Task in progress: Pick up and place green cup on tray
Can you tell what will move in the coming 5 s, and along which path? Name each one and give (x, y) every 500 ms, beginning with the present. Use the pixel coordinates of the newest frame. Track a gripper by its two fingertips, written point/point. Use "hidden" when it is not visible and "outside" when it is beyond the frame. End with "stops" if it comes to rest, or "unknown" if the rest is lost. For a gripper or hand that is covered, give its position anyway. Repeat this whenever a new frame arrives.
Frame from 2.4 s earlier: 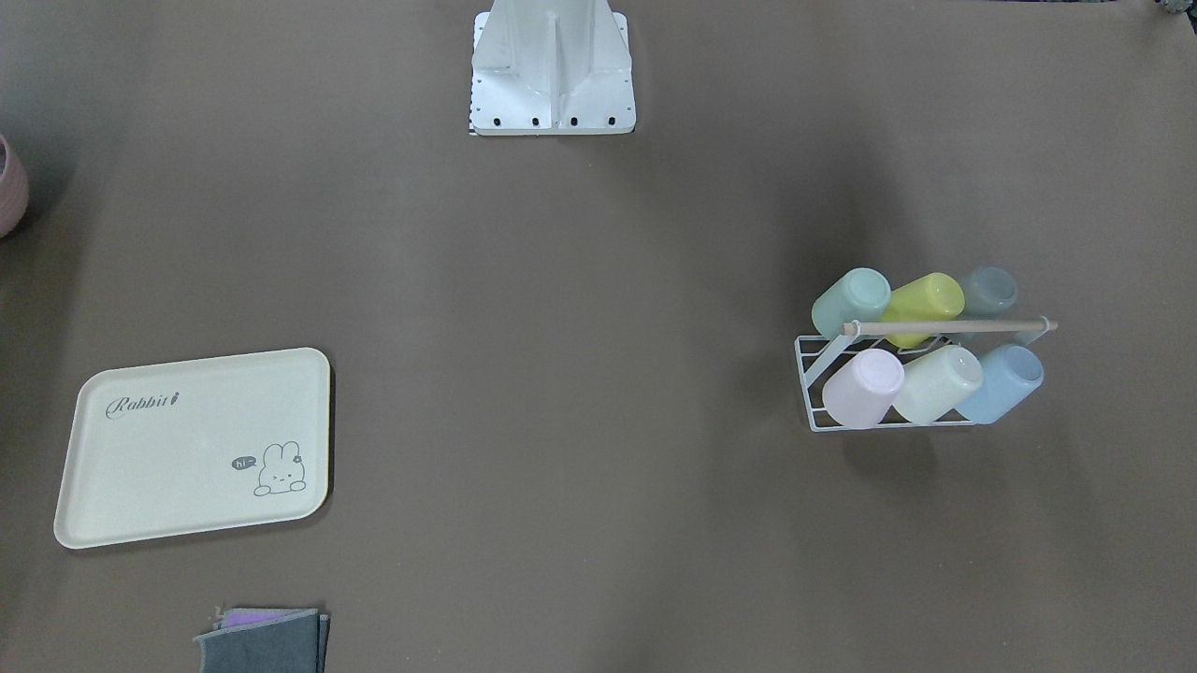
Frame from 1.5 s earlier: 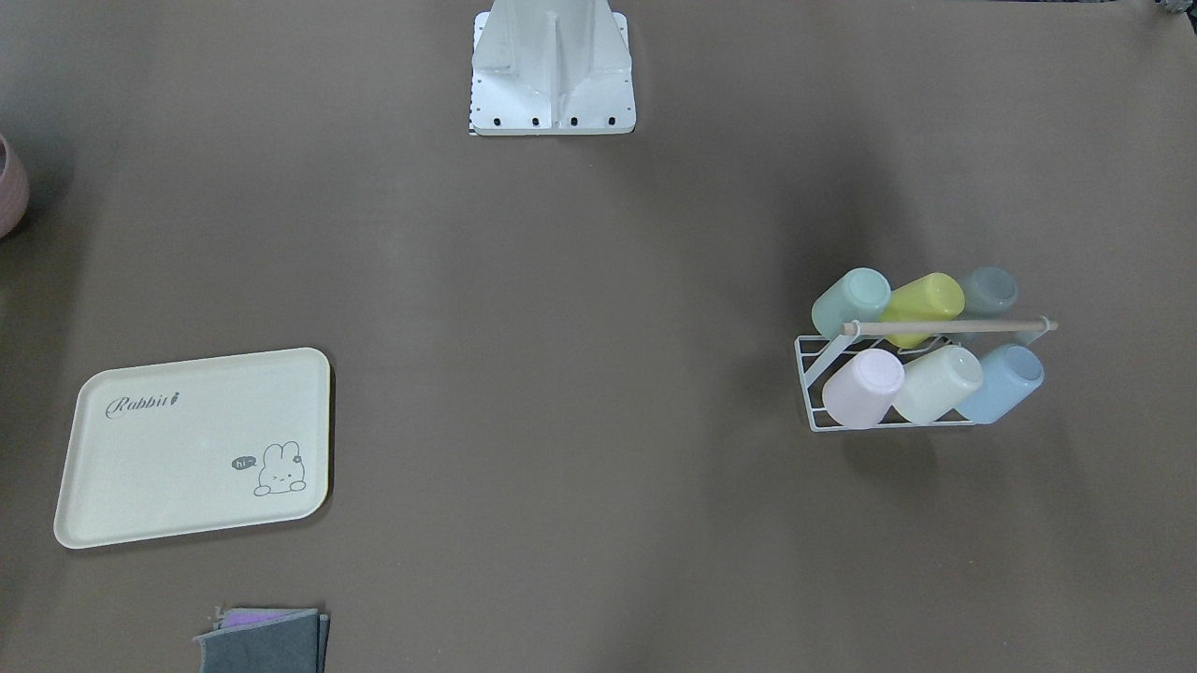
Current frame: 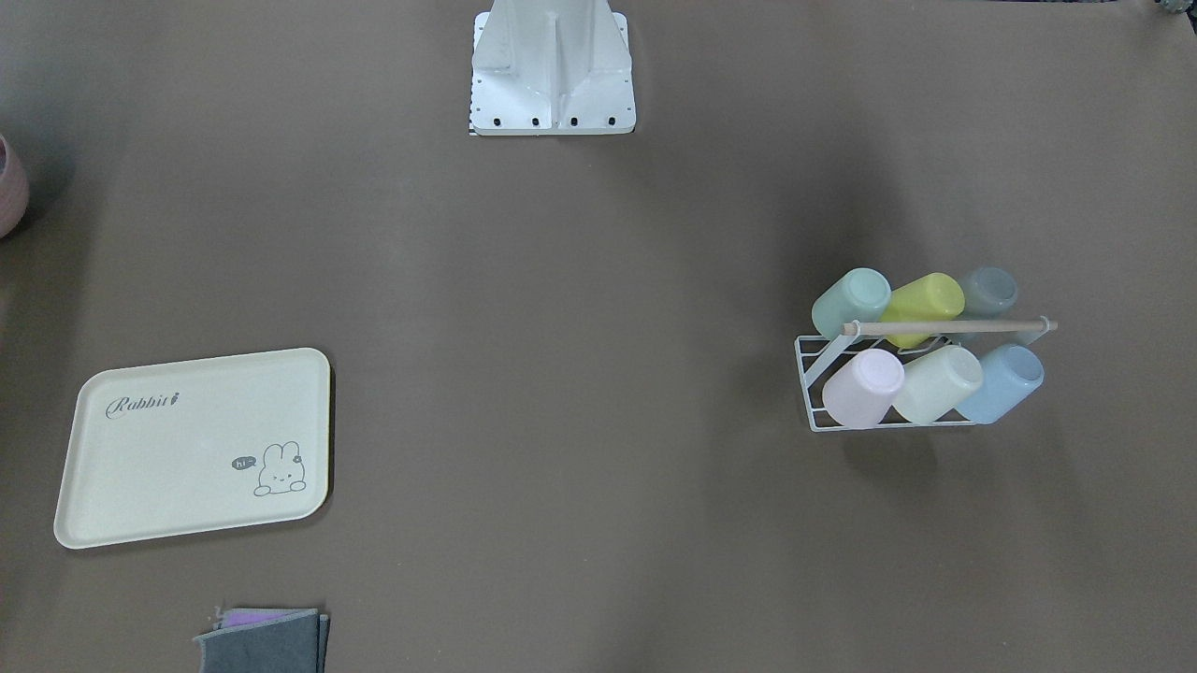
robot's left gripper: outside outside outside outside outside outside outside (1156, 279)/(1062, 262) (1050, 274)/(960, 248) (991, 276)/(920, 233) (910, 290)/(879, 233)
robot's right gripper: outside outside outside outside outside outside outside (32, 405)/outside (82, 413)/(10, 426) (103, 430)/(30, 443) (103, 434)/(32, 446)

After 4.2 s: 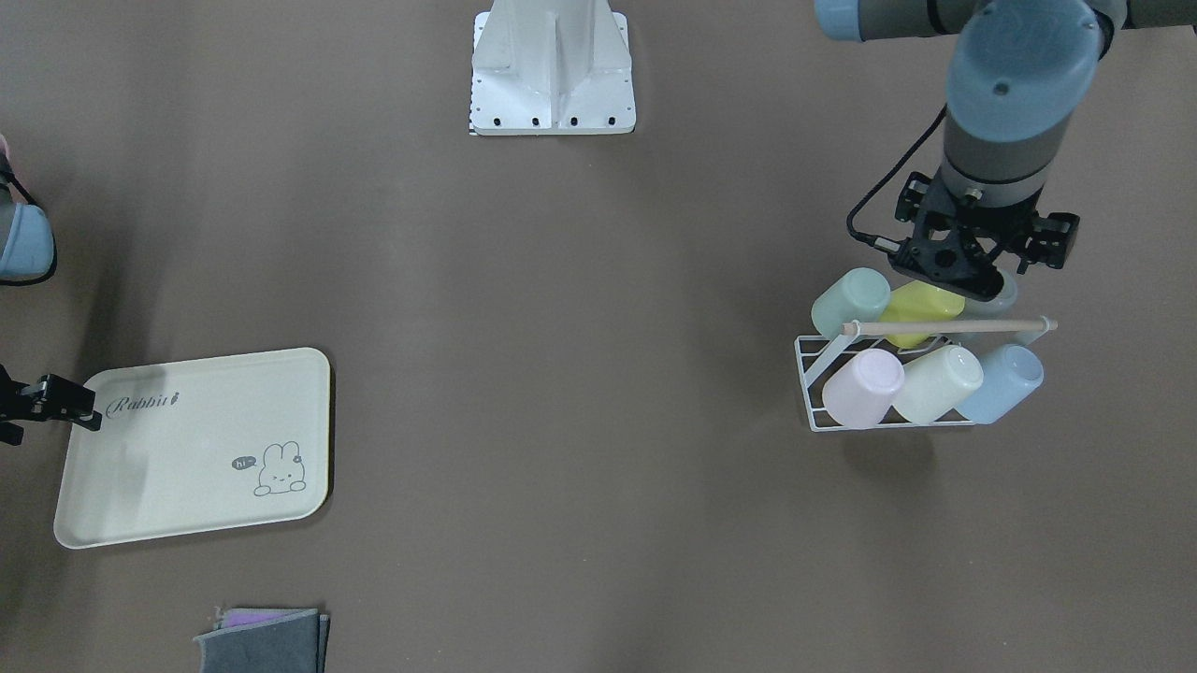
white rabbit tray: (198, 445) (198, 445) (198, 445) (198, 445) (198, 445) (198, 445) (198, 445) (198, 445) (193, 445) (210, 450) (222, 464)
robot's left gripper: (1020, 267)/(933, 238) (960, 286)/(907, 234) (892, 294)/(871, 235) (855, 304)/(855, 244) (841, 312)/(851, 250) (832, 320)/(848, 259) (824, 314)/(841, 254) (825, 319)/(844, 260) (813, 324)/(835, 266) (817, 332)/(837, 276) (821, 337)/(841, 283)
robot's right gripper: (95, 419)/(22, 432) (104, 433)/(31, 447) (101, 434)/(35, 446) (96, 436)/(44, 445) (90, 438)/(53, 444) (83, 440)/(63, 443) (82, 441)/(63, 444) (80, 440)/(62, 443) (75, 443)/(66, 444) (77, 446)/(73, 446) (85, 456)/(81, 457)

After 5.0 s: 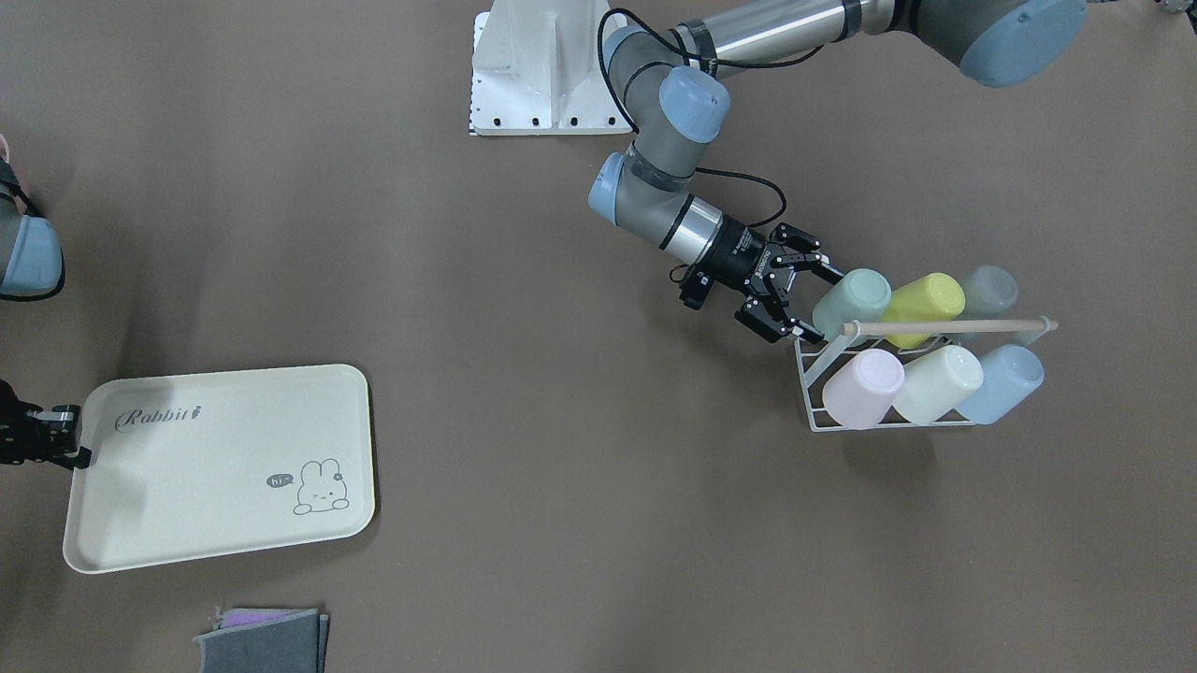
green cup: (851, 301) (851, 301) (852, 301) (854, 303) (856, 304) (857, 305) (857, 305) (857, 305) (859, 293) (862, 281) (858, 267)
white rabbit tray: (223, 466) (237, 470) (281, 465) (374, 444) (467, 423) (523, 413) (549, 409) (563, 400) (560, 389) (556, 380) (553, 373)
robot's left gripper: (821, 337)/(841, 283) (840, 323)/(856, 270) (840, 326)/(858, 274) (840, 333)/(861, 281) (843, 335)/(865, 284) (851, 332)/(871, 282) (856, 330)/(876, 280) (864, 327)/(881, 283) (871, 323)/(885, 284) (873, 311)/(886, 272) (877, 275)/(888, 236)
robot's right gripper: (85, 456)/(81, 457) (90, 455)/(87, 455) (170, 431)/(166, 432) (277, 408)/(273, 409) (373, 396)/(370, 397) (415, 389)/(412, 389) (443, 384)/(440, 384) (449, 378)/(446, 378) (450, 367)/(447, 367) (435, 368)/(433, 368) (434, 367)/(431, 368)

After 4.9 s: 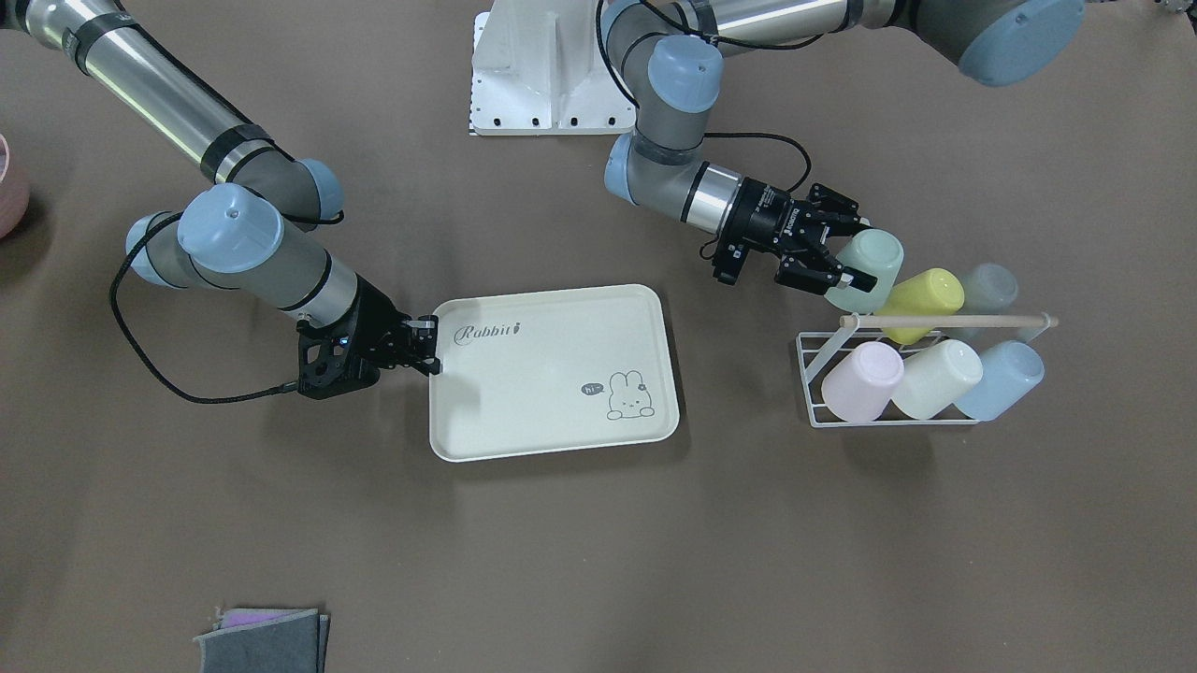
green cup: (864, 271) (835, 253) (806, 234) (742, 253) (651, 302) (566, 348) (546, 366) (557, 384) (564, 393) stops
robot's left gripper: (875, 284)/(887, 245) (880, 242)/(888, 204) (849, 221)/(842, 193) (778, 243)/(751, 233) (676, 298)/(638, 292) (594, 352)/(548, 343) (570, 375)/(520, 366) (584, 395)/(533, 391) (590, 401)/(541, 401) stops
robot's right gripper: (434, 367)/(431, 368) (443, 365)/(418, 371) (418, 378)/(360, 390) (333, 373)/(271, 383) (183, 367)/(117, 381) (72, 329)/outside outside outside outside outside outside

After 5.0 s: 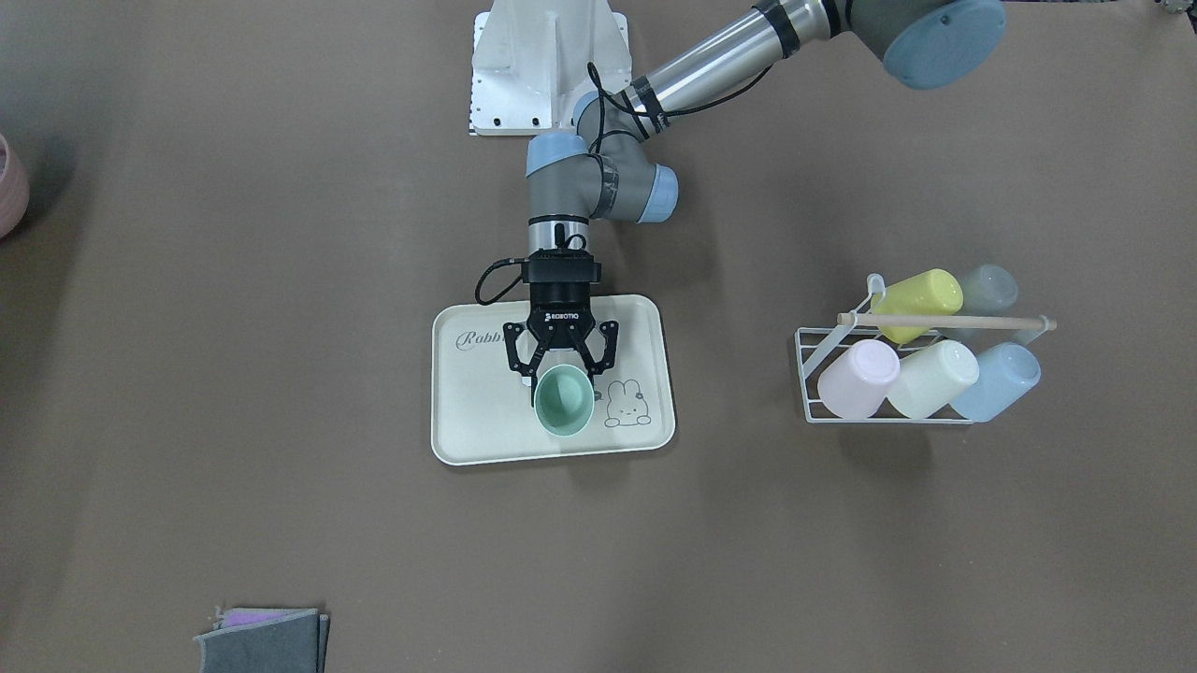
green cup: (563, 398) (563, 393) (563, 389) (562, 379) (561, 363) stops
robot's left gripper: (585, 405)/(536, 406) (581, 396)/(532, 396) (582, 392)/(532, 393) (593, 380)/(528, 381) (593, 368)/(527, 367) (592, 348)/(525, 344) (595, 318)/(527, 312) (603, 294)/(530, 272) (730, 366)/(649, 337) (1019, 395)/(926, 367) outside/(1171, 289)

